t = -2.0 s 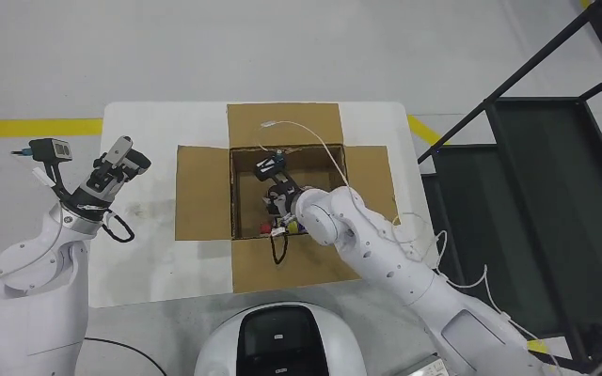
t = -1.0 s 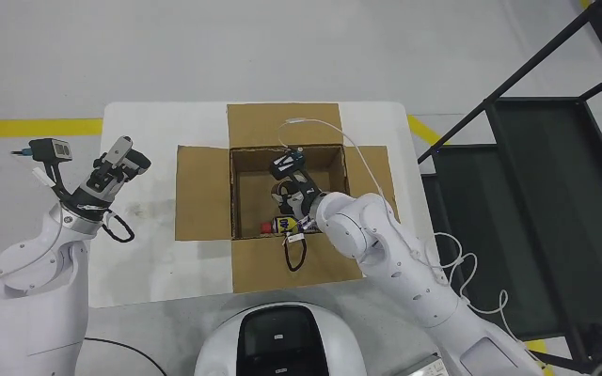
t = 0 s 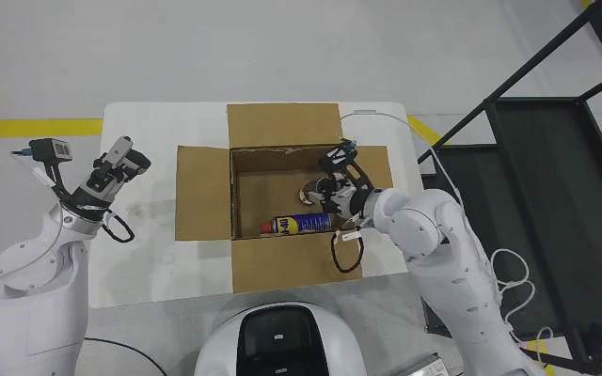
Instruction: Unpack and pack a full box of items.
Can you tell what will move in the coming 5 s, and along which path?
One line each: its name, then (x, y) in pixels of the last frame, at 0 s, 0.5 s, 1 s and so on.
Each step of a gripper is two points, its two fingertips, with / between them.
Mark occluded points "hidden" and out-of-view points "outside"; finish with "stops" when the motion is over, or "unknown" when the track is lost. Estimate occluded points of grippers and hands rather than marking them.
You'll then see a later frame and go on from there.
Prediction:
short metal pipe: (317, 189) (391, 185) (399, 184) (407, 183) (411, 182) (407, 182) (406, 182) (406, 182) hidden hidden hidden
robot's right gripper: (308, 195)/(321, 186) (388, 186)/(401, 181) (387, 186)/(401, 182) (411, 182)/(424, 182) (403, 175)/(415, 177) (398, 174)/(410, 176) (391, 172)/(426, 180) (404, 145)/(447, 152) (339, 170)/(385, 151) (338, 170)/(384, 152) (289, 187)/(333, 156)

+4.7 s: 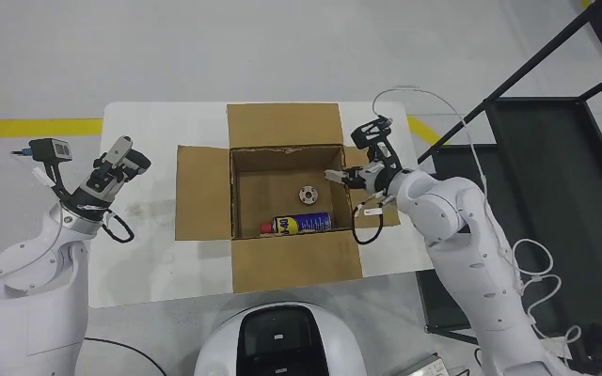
robot's right gripper: (323, 176)/(368, 153) (284, 189)/(329, 160) (284, 189)/(329, 160) (279, 196)/(322, 164) (271, 202)/(313, 176) (271, 202)/(313, 176) (271, 202)/(313, 176) (271, 202)/(313, 176) (278, 201)/(319, 180) (280, 202)/(321, 182) (282, 207)/(321, 188)

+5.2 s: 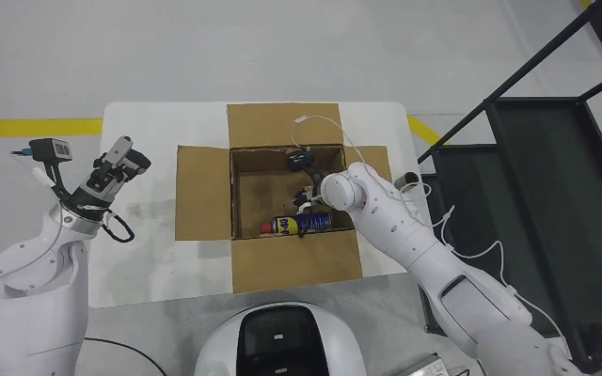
round metal flange: (309, 195) (309, 195) (307, 195) (301, 193) (302, 191) (306, 189) (309, 188) (318, 191) (363, 197) (392, 202) (403, 210)
robot's right gripper: (282, 206)/(321, 189) (282, 204)/(320, 189) (289, 201)/(311, 192) (290, 195)/(304, 189) (295, 196)/(309, 187) (298, 196)/(311, 187) (298, 196)/(311, 187) (298, 200)/(311, 191) (365, 201)/(379, 196) (368, 204)/(381, 199) (396, 209)/(409, 210)

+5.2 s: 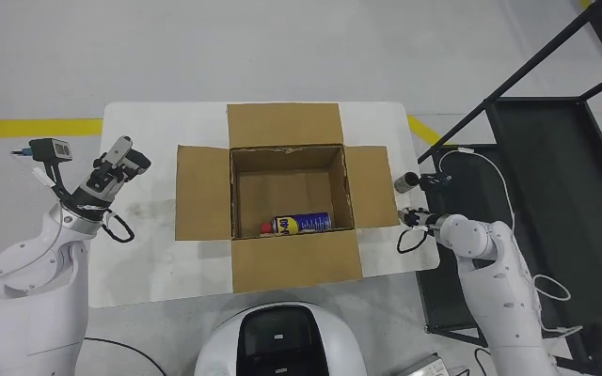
robot's right gripper: (395, 212)/(408, 214) (395, 207)/(408, 210) (392, 205)/(406, 209) (400, 198)/(436, 212) (380, 172)/(418, 170) (317, 201)/(354, 175) (310, 198)/(347, 164) (294, 218)/(306, 167) (294, 217)/(307, 167) (286, 228)/(292, 180) (279, 235)/(284, 190)

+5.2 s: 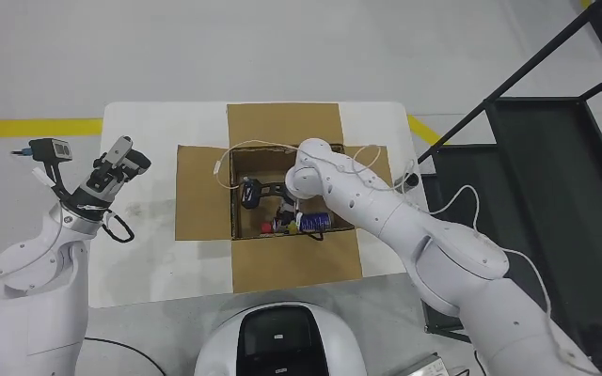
blue WD-40 spray can: (296, 224) (299, 216) (301, 207) (299, 194) (298, 194) (300, 184) (307, 180) (315, 179) (324, 180) (339, 184) (378, 190)
robot's right gripper: (278, 236)/(284, 191) (279, 228)/(287, 194) (280, 211)/(284, 194) (277, 198)/(282, 180) (283, 201)/(288, 182) (291, 188)/(298, 169) (282, 187)/(289, 169) (290, 184)/(297, 162) (321, 193)/(331, 169) (322, 192)/(332, 169) (330, 194)/(340, 170)

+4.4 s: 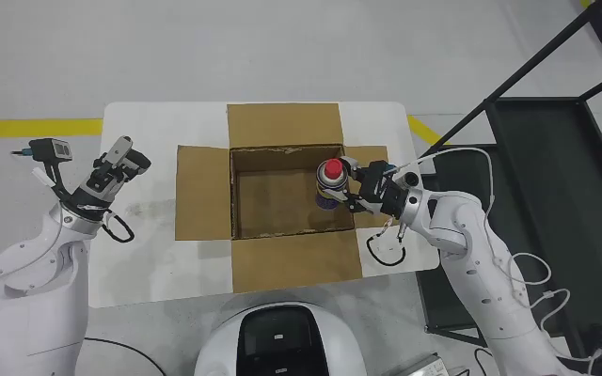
blue WD-40 spray can: (331, 183) (370, 189) (409, 194) (434, 201) (438, 210) (435, 215) (429, 223) (426, 224) (422, 228) stops
robot's right gripper: (322, 192)/(332, 169) (323, 193)/(333, 170) (395, 195)/(407, 171) (445, 210)/(459, 193) (440, 214)/(454, 198) (438, 215)/(452, 200) (428, 223)/(443, 212) (422, 223)/(438, 215) (419, 227)/(435, 218) (413, 258)/(448, 233) (406, 246)/(437, 224)

